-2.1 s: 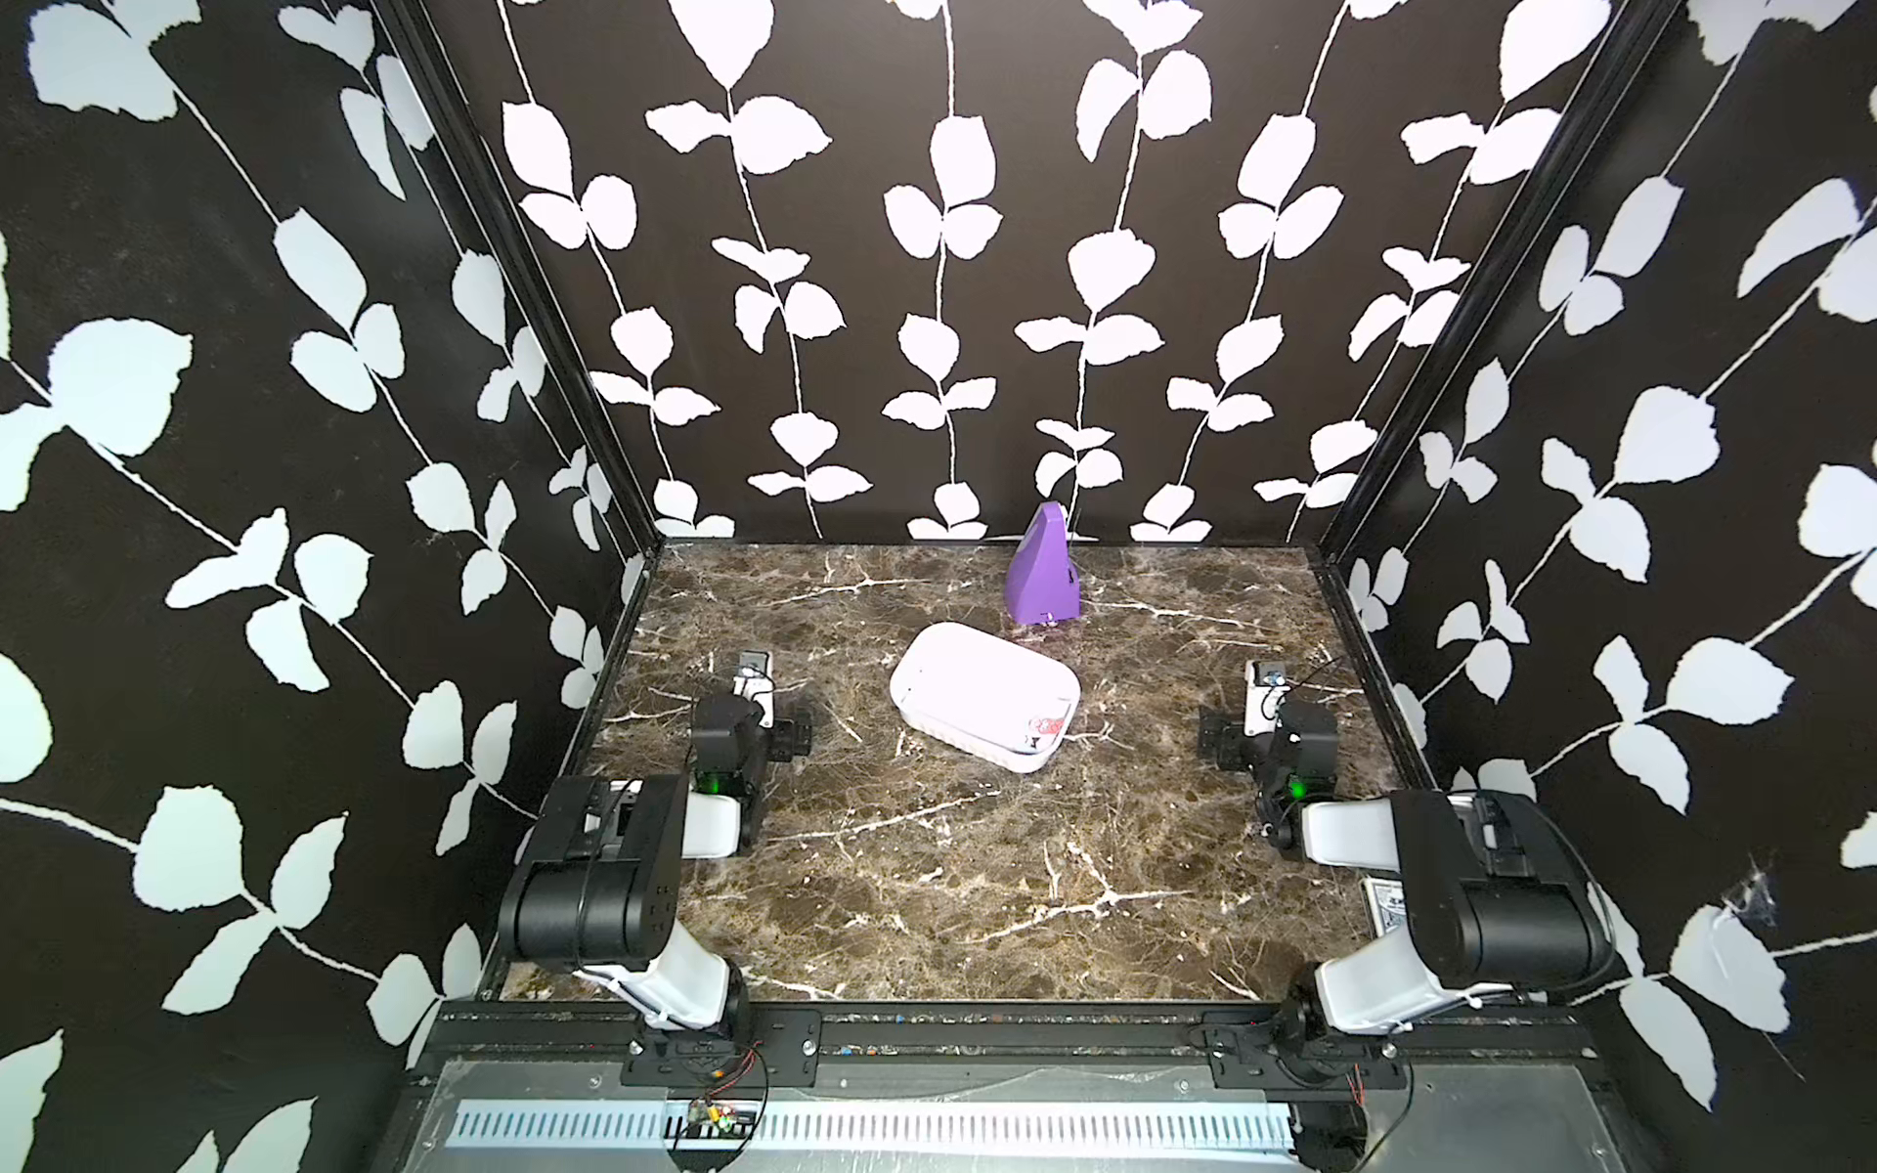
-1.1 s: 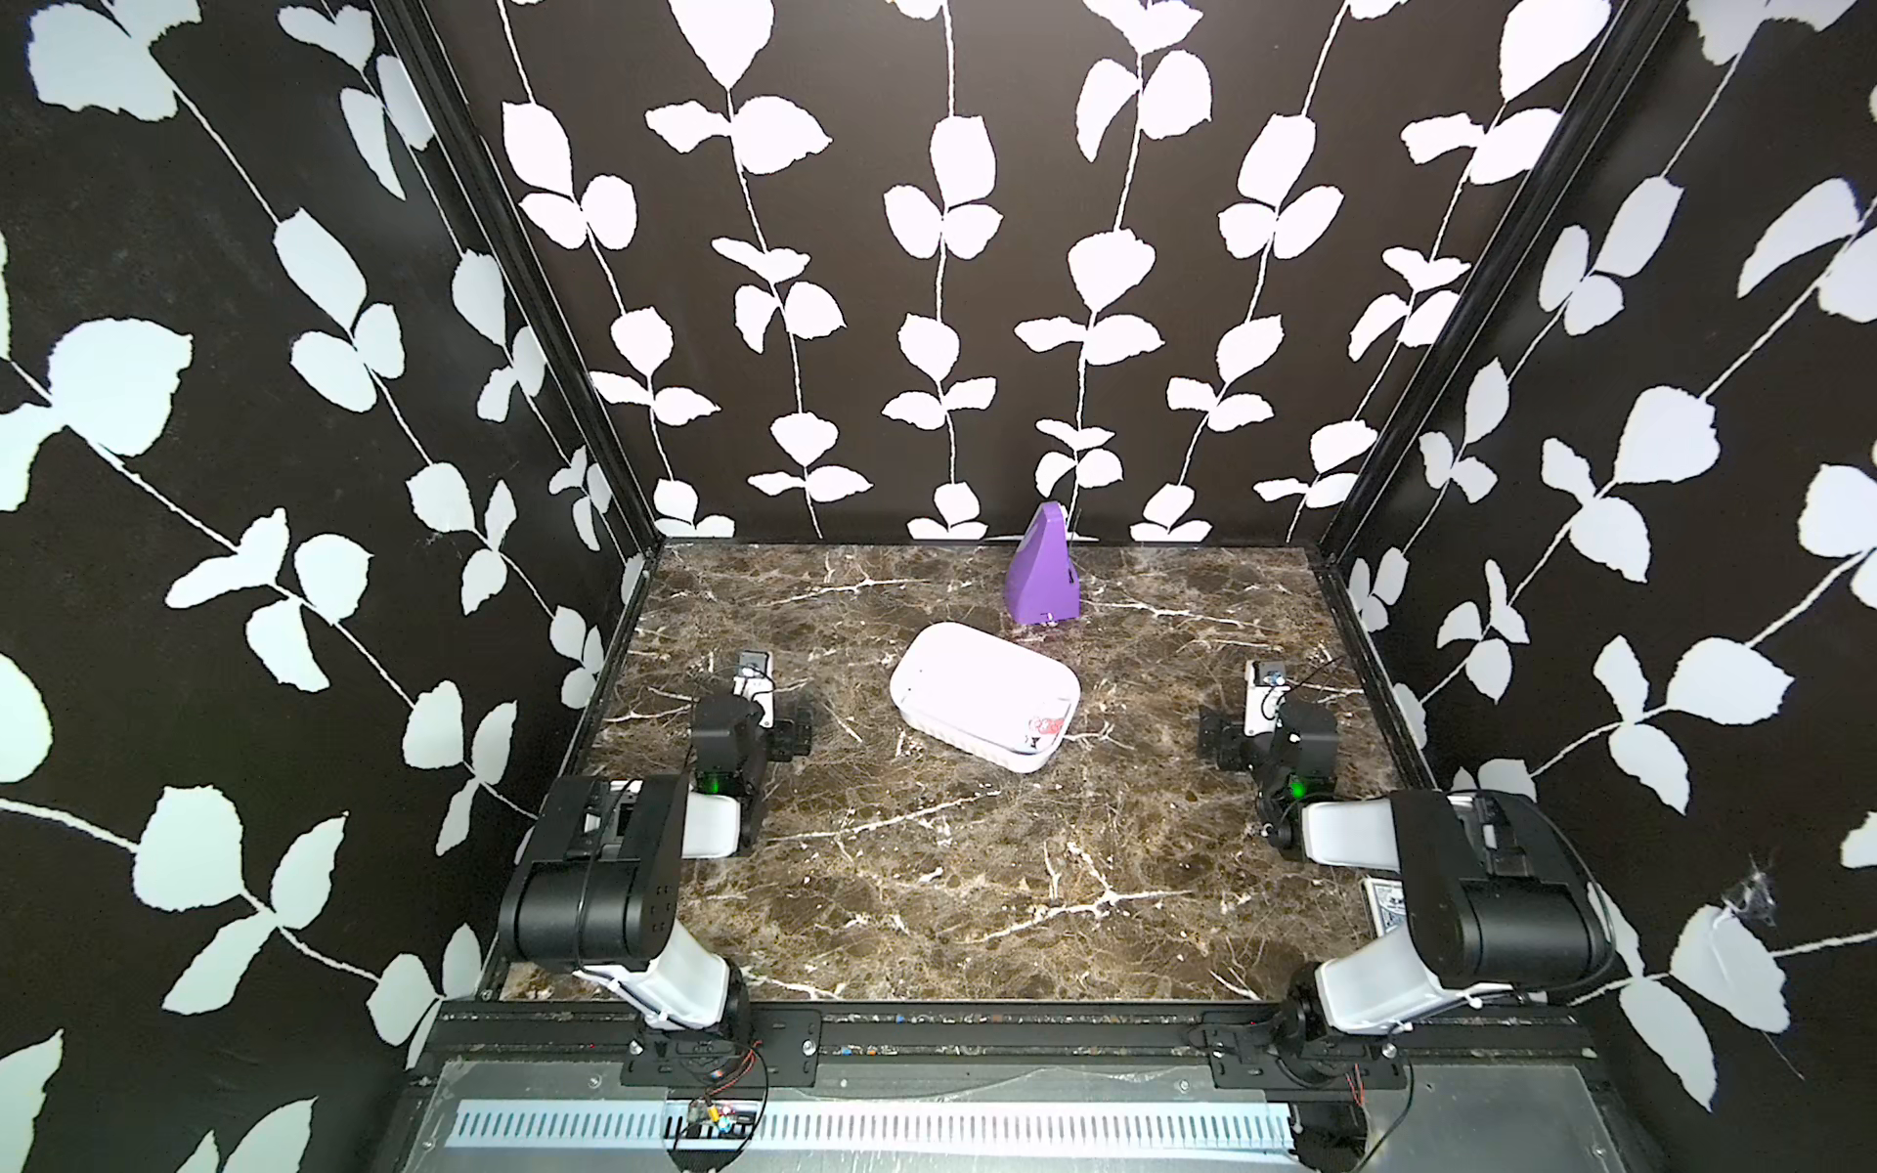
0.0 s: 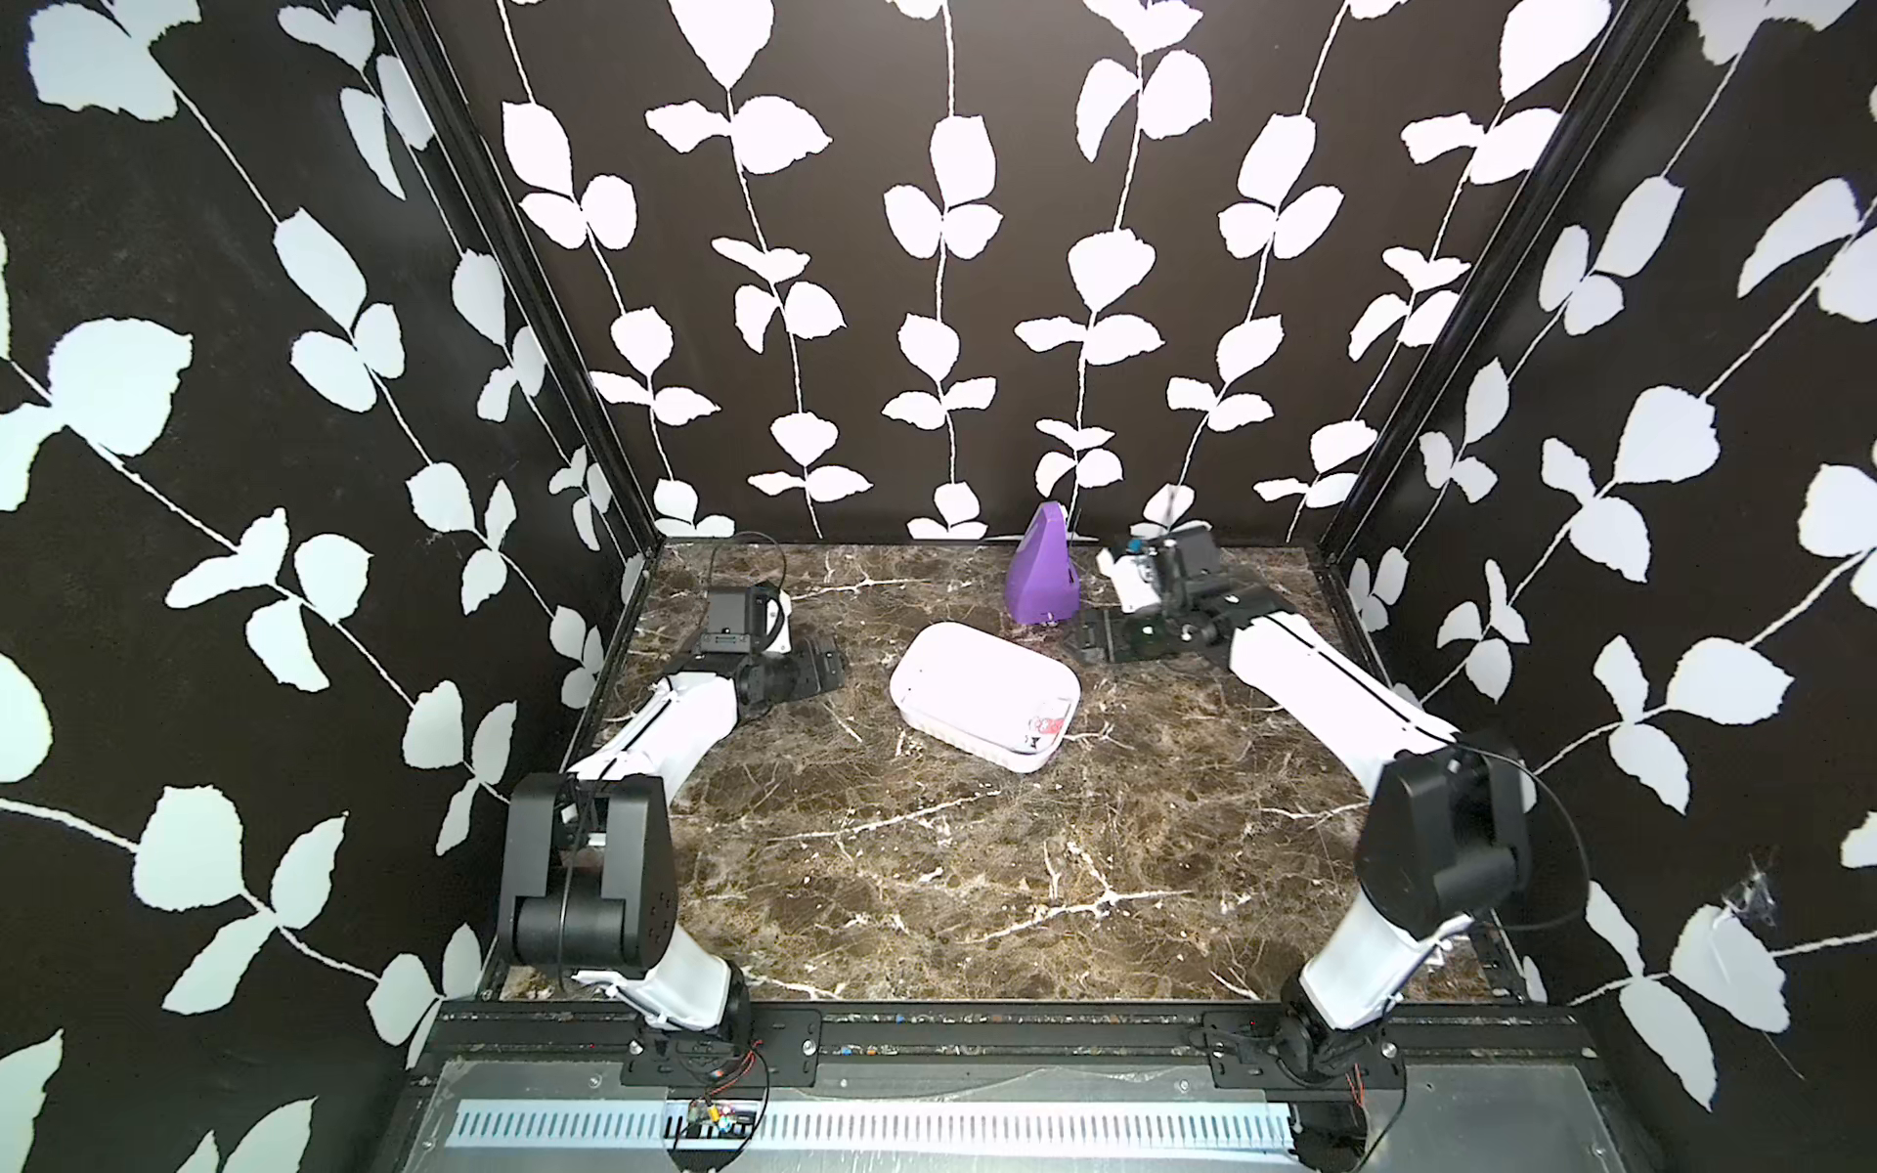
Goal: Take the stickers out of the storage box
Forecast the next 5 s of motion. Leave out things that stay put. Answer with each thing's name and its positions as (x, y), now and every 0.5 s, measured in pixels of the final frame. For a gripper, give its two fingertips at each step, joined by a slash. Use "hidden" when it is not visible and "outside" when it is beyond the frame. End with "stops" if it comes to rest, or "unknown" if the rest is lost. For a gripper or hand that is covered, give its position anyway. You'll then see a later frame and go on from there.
robot's left gripper: (790, 681)/(847, 664) (852, 701)/(908, 684) (879, 716)/(920, 703) (887, 714)/(924, 702) (891, 709)/(928, 697) (901, 711)/(927, 703) (900, 710)/(925, 704) (899, 708)/(924, 702) (902, 685)/(925, 681) (909, 692)/(926, 689) (918, 689)/(926, 688)
robot's right gripper: (1062, 642)/(1120, 637) (991, 674)/(1048, 656) (997, 700)/(1053, 679) (999, 708)/(1054, 687) (998, 717)/(1052, 697) (1002, 715)/(1057, 694) (1005, 708)/(1061, 688) (1000, 714)/(1055, 698) (1006, 714)/(1061, 704) (1024, 711)/(1083, 688) (1021, 728)/(1078, 705)

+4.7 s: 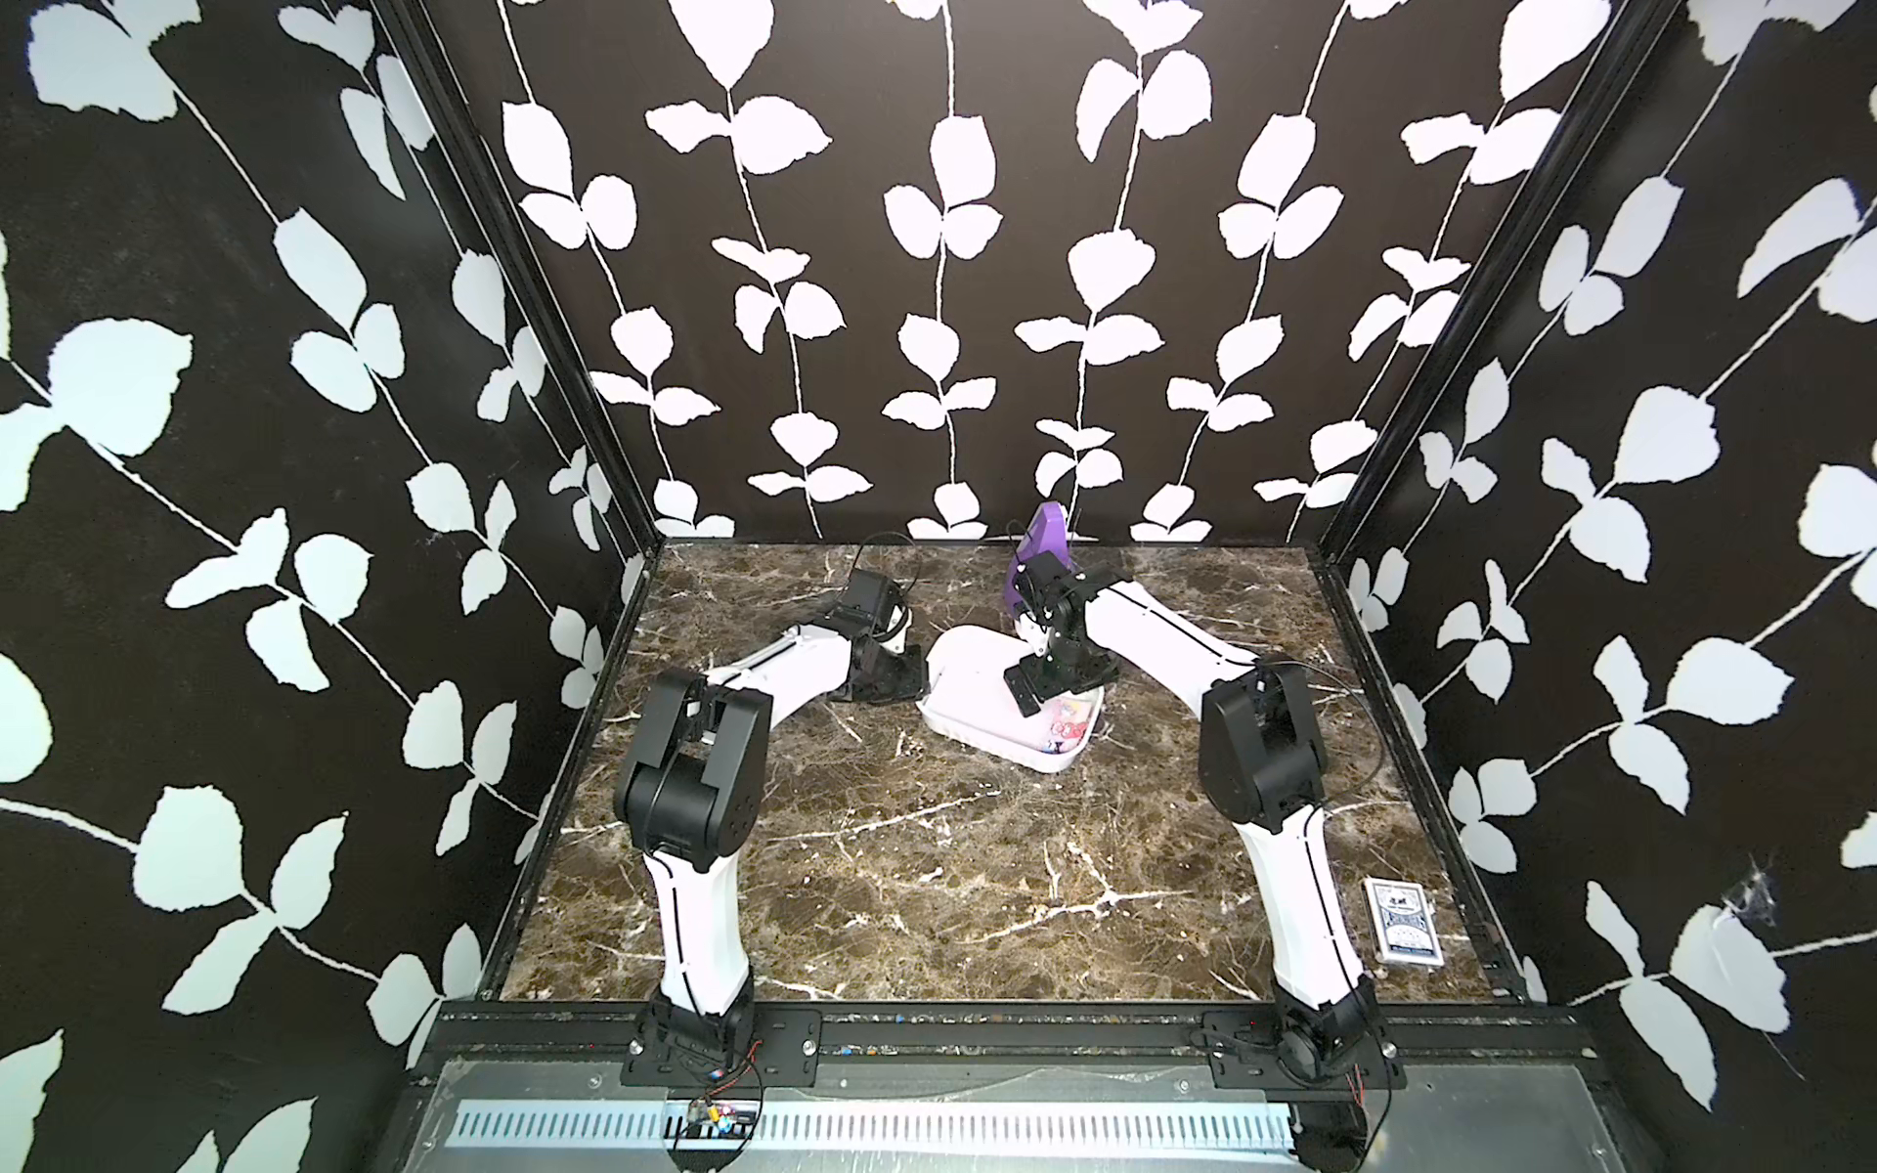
robot's right gripper: (1027, 711)/(1085, 687) (1015, 729)/(1071, 711) (1004, 720)/(1059, 716) (1003, 711)/(1056, 715) (1017, 722)/(1076, 711) (993, 723)/(1045, 725) (983, 711)/(1027, 726) stops

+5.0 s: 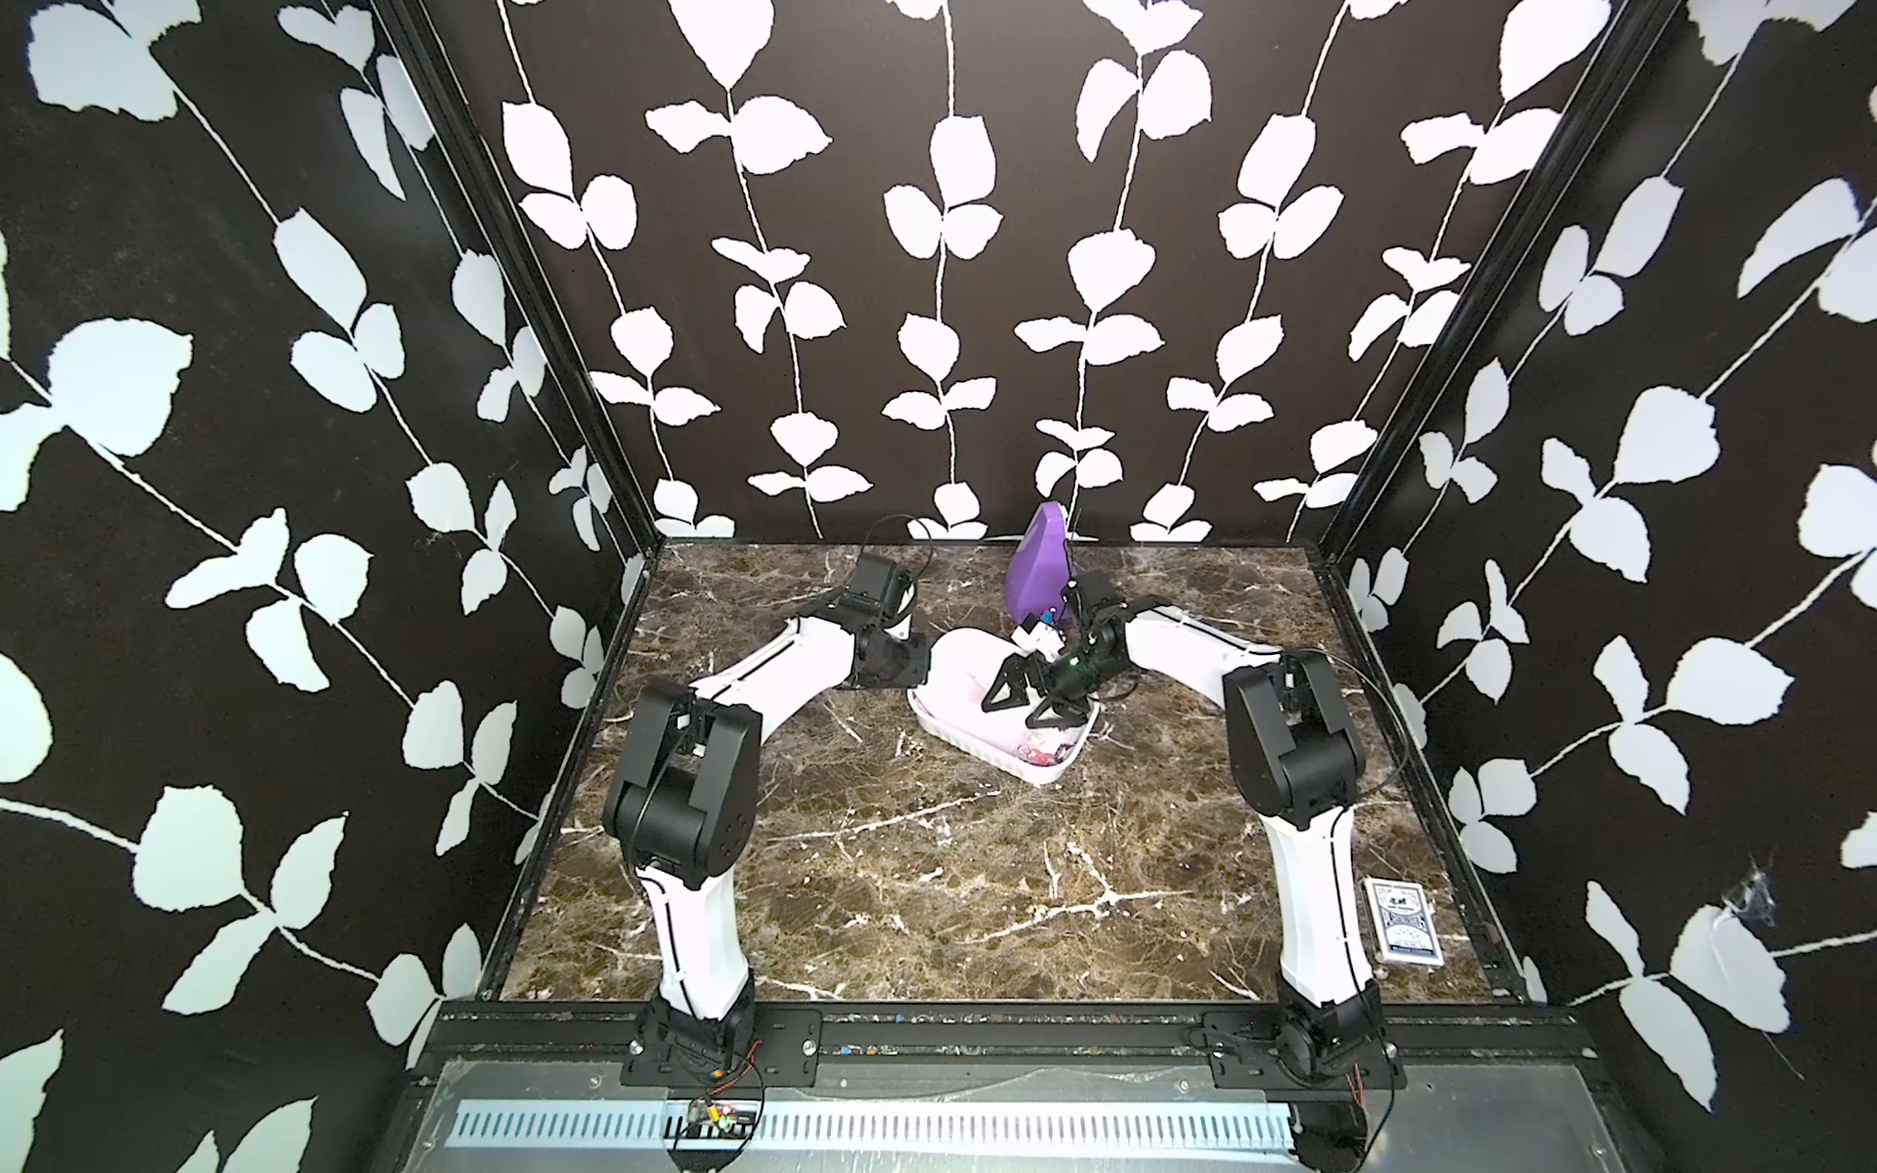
pink and blue sticker sheet: (997, 704) (997, 704) (997, 704) (997, 704) (997, 704) (994, 686) (1000, 677) (1000, 636) (1007, 649) stops
robot's left gripper: (909, 672)/(919, 672) (916, 674)/(918, 674) (916, 679)/(924, 679) (922, 679)/(922, 679) (927, 677)/(927, 677) (933, 644)/(933, 644) (942, 637)/(943, 637) (946, 598)/(947, 598) (953, 607)/(954, 607) stops
robot's right gripper: (984, 711)/(1027, 727) (984, 711)/(1027, 727) (984, 711)/(1027, 727) (984, 711)/(1027, 727) (985, 710)/(1030, 724) (1002, 702)/(1051, 714) (1016, 670)/(1066, 680) (1024, 678)/(1070, 686) (1041, 667)/(1079, 675) (1041, 665)/(1056, 670) (1037, 670)/(1047, 676)

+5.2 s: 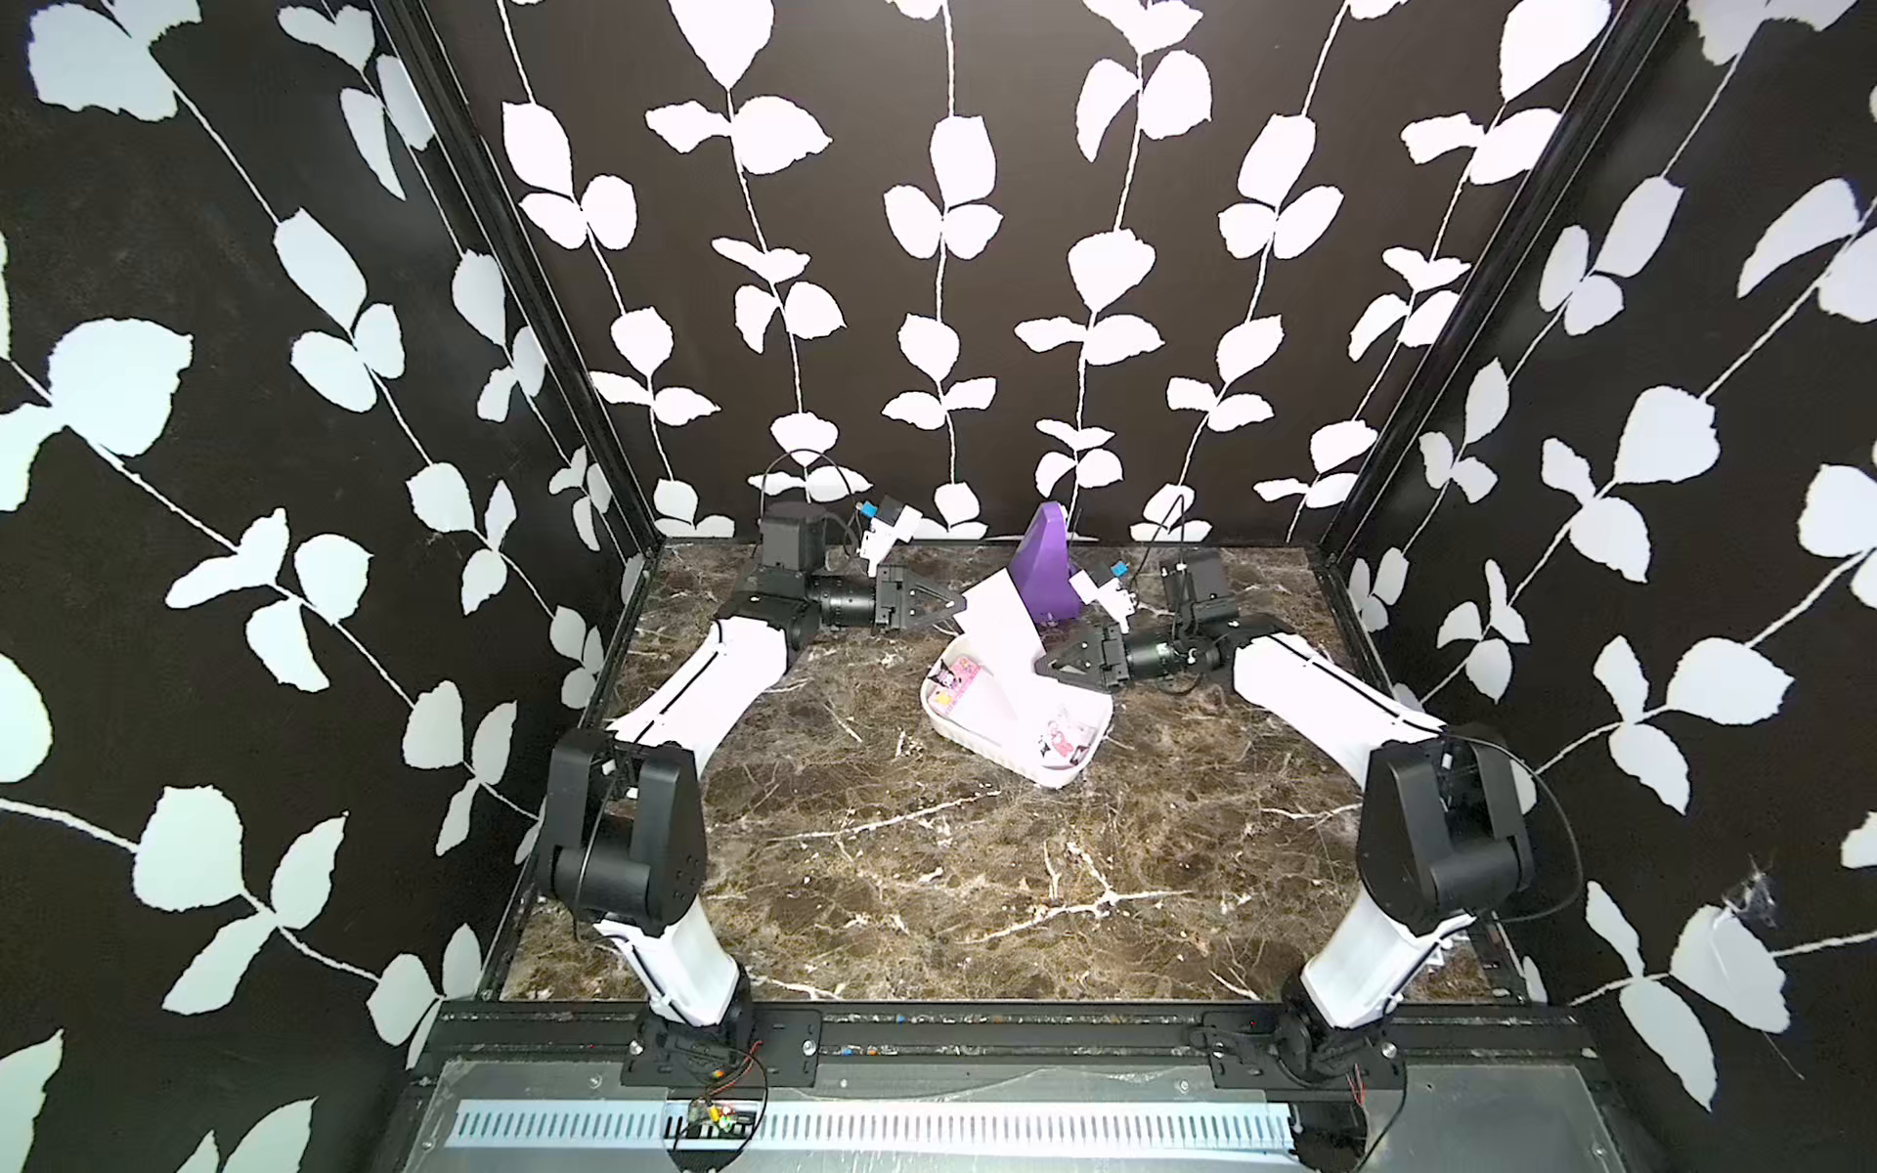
pink and blue sticker sheet: (1012, 654) (1012, 657) (1003, 670) (941, 680) (815, 663) (753, 667) (753, 671) (744, 679) stops
robot's left gripper: (964, 606)/(964, 606) (962, 611)/(962, 611) (950, 619)/(951, 618) (825, 634)/(852, 613) (729, 619)/(773, 602) (724, 640)/(769, 623) (724, 644)/(770, 628) (735, 645)/(775, 629) (774, 662)/(809, 649) (855, 687)/(886, 678) (911, 713)/(940, 706)
robot's right gripper: (1036, 669)/(1045, 675) (1039, 671)/(1044, 676) (1043, 675)/(1043, 676) (984, 685)/(985, 685) (831, 650)/(833, 650) (767, 665)/(768, 665) (773, 667)/(774, 668) (772, 688)/(795, 696) (836, 636)/(860, 642) (960, 632)/(986, 637) (999, 682)/(1031, 680)

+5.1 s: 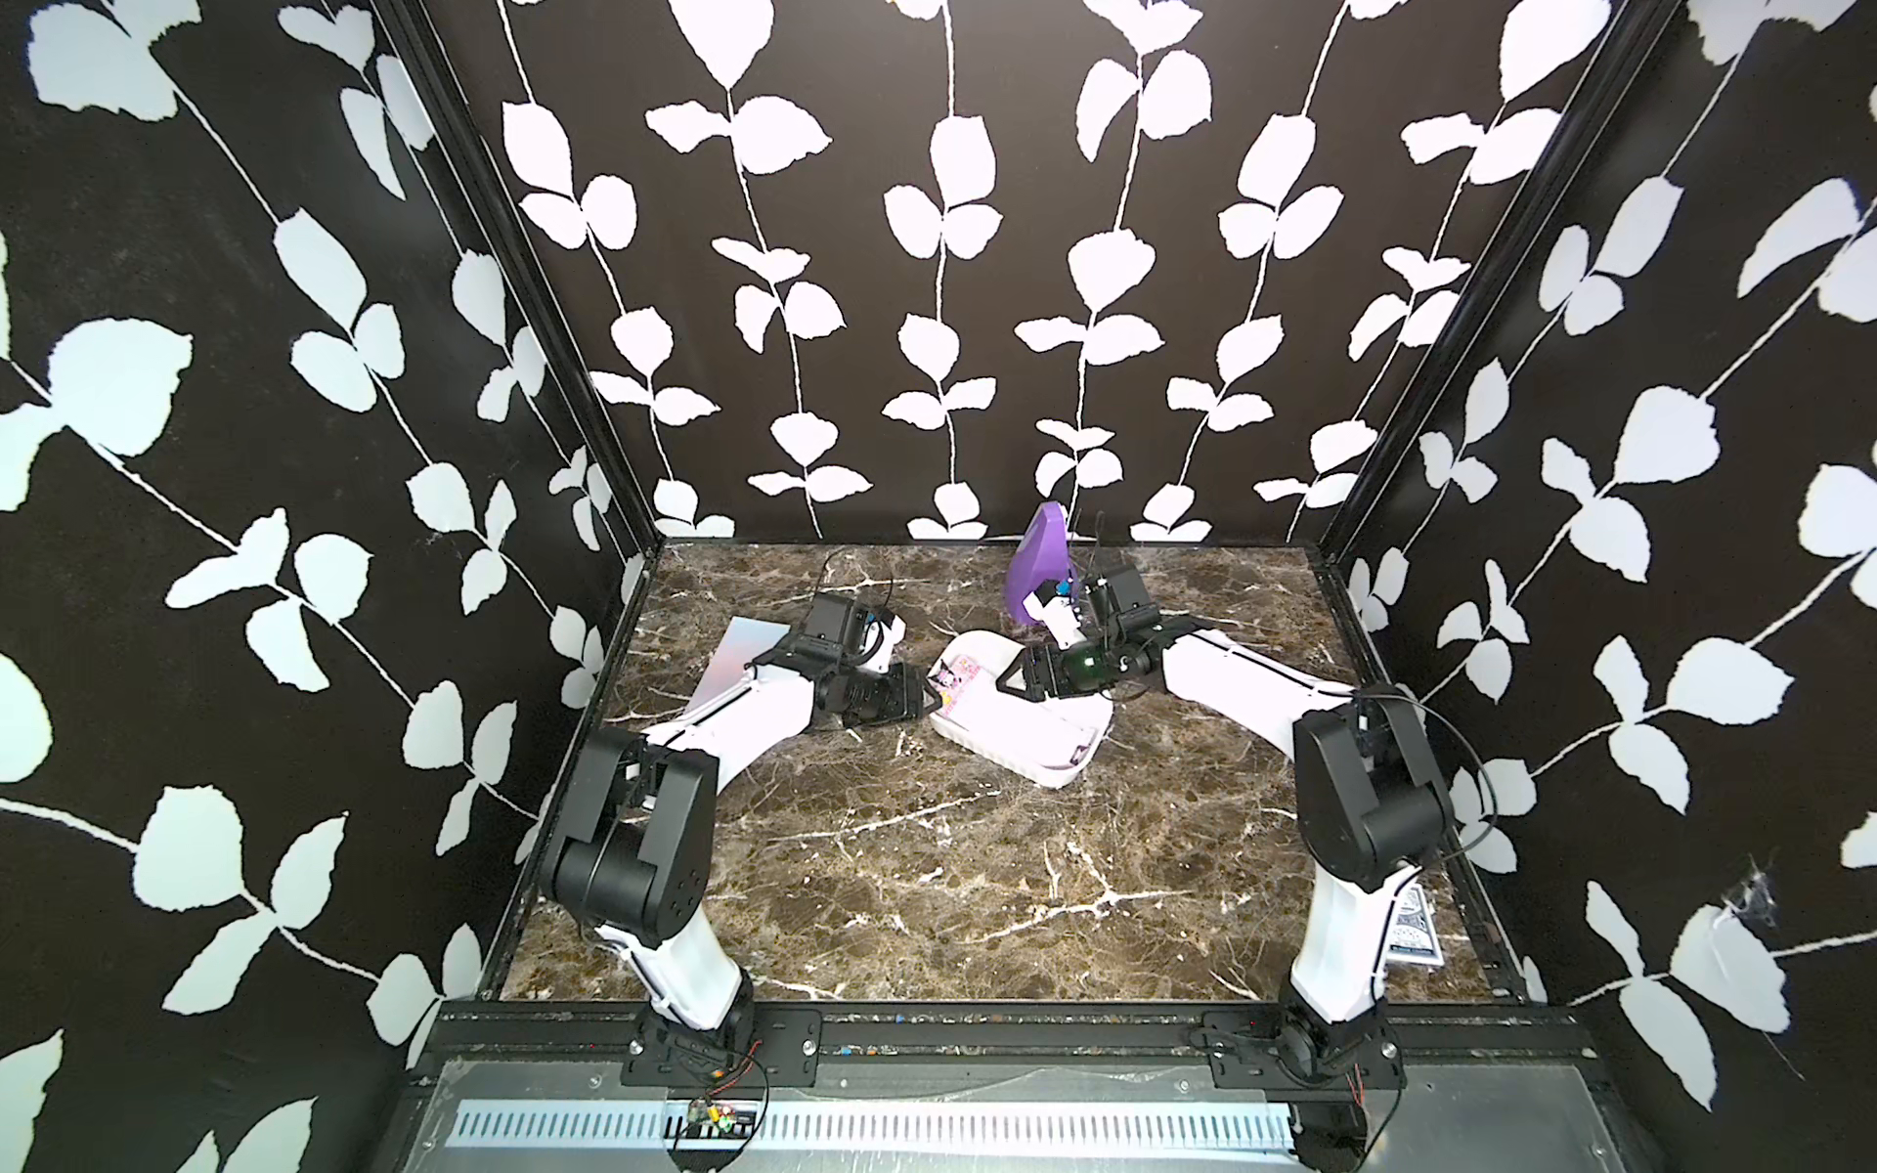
robot's right gripper: (999, 685)/(1031, 683) (993, 686)/(1026, 685) (985, 687)/(1016, 686) (986, 694)/(1017, 692) (987, 696)/(1018, 694) (993, 695)/(1026, 692) (980, 697)/(1008, 696) stops

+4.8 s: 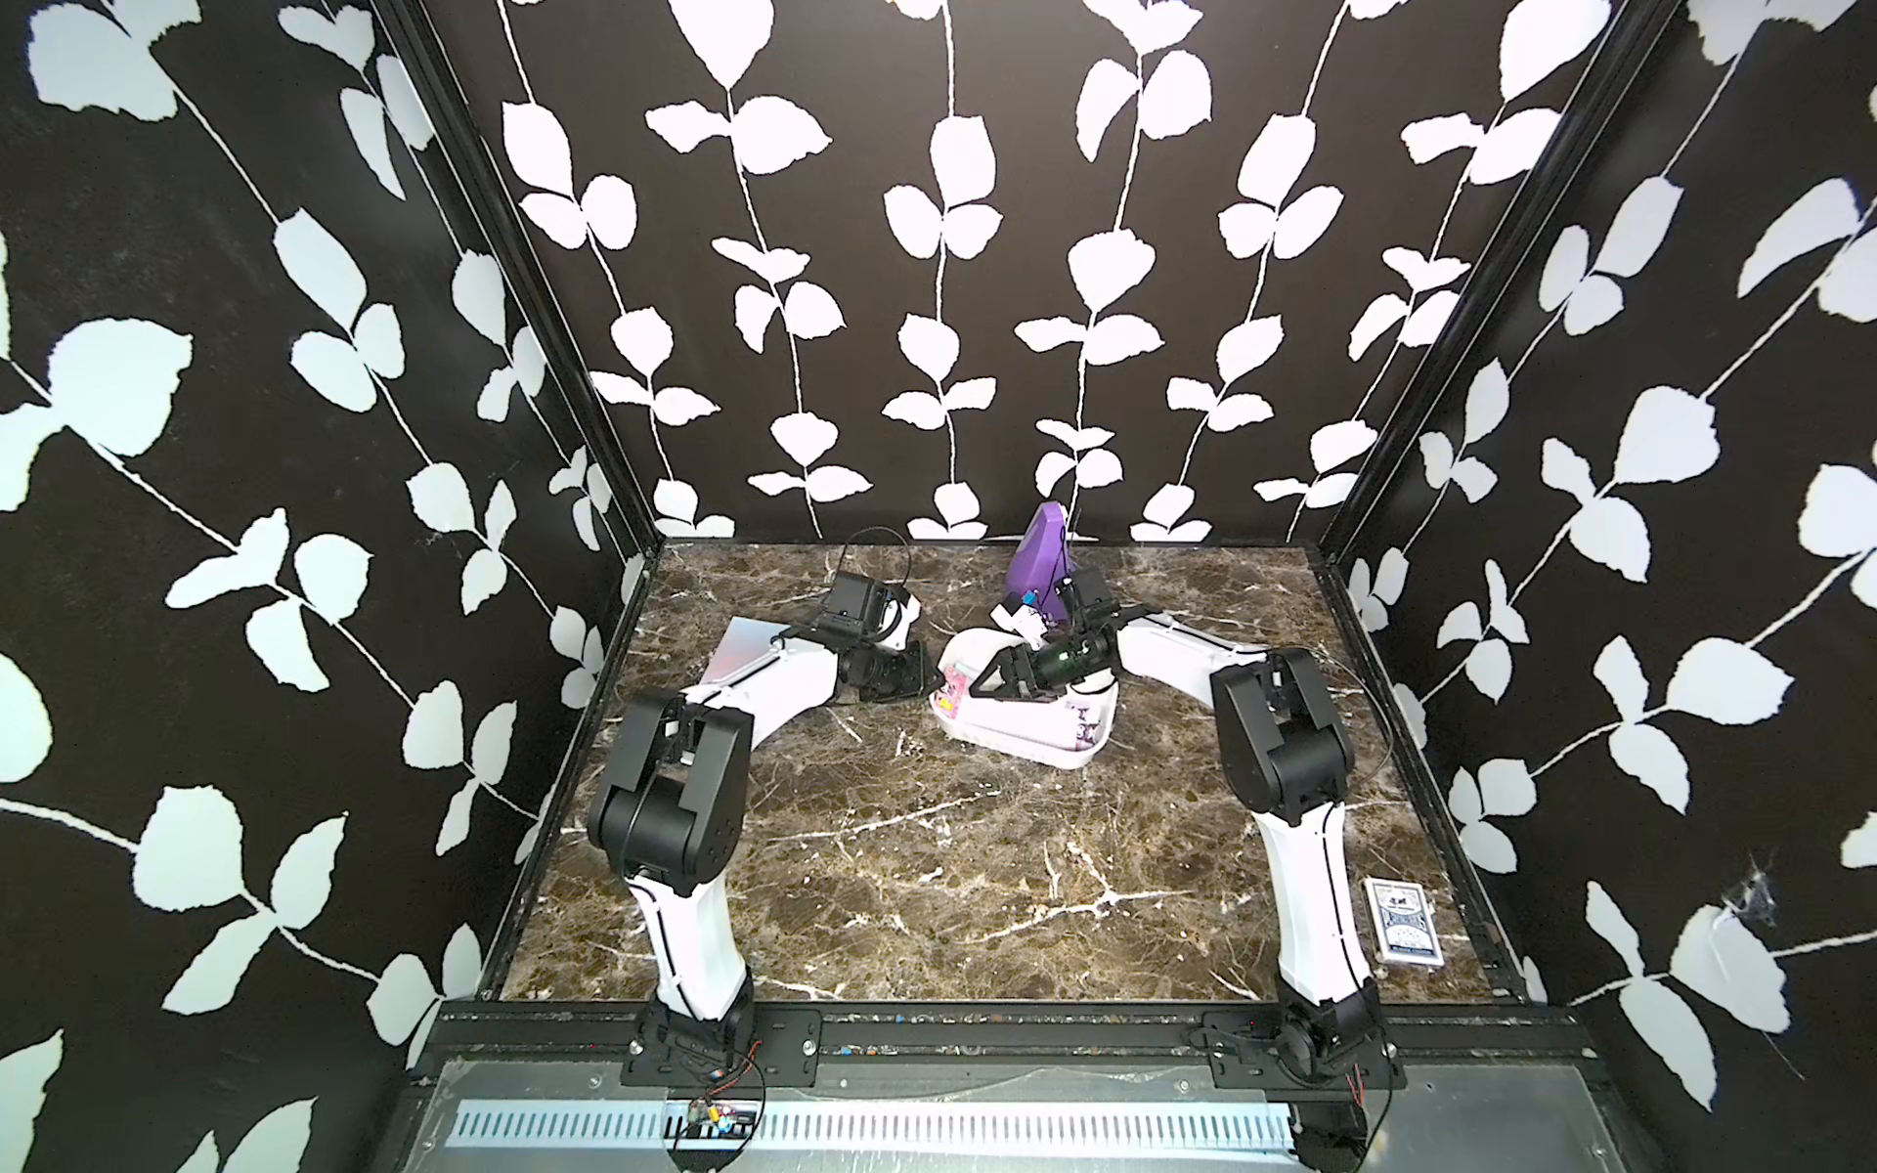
robot's left gripper: (933, 684)/(944, 682) (939, 683)/(940, 683) (943, 672)/(944, 672) (948, 662)/(948, 661) (947, 622)/(947, 622) (953, 605)/(954, 606) (968, 642)/(969, 642) (958, 645)/(959, 645) (953, 632)/(953, 632) (934, 623)/(937, 625) (880, 616)/(905, 618)
robot's right gripper: (972, 691)/(995, 695) (972, 692)/(996, 695) (985, 684)/(1013, 686) (1009, 680)/(1040, 682) (1027, 674)/(1059, 674) (1025, 661)/(1050, 653) (1025, 683)/(1039, 672) (1032, 685)/(1048, 676) (1025, 694)/(1031, 688) (1022, 700)/(1023, 699) (1010, 679)/(1010, 679)

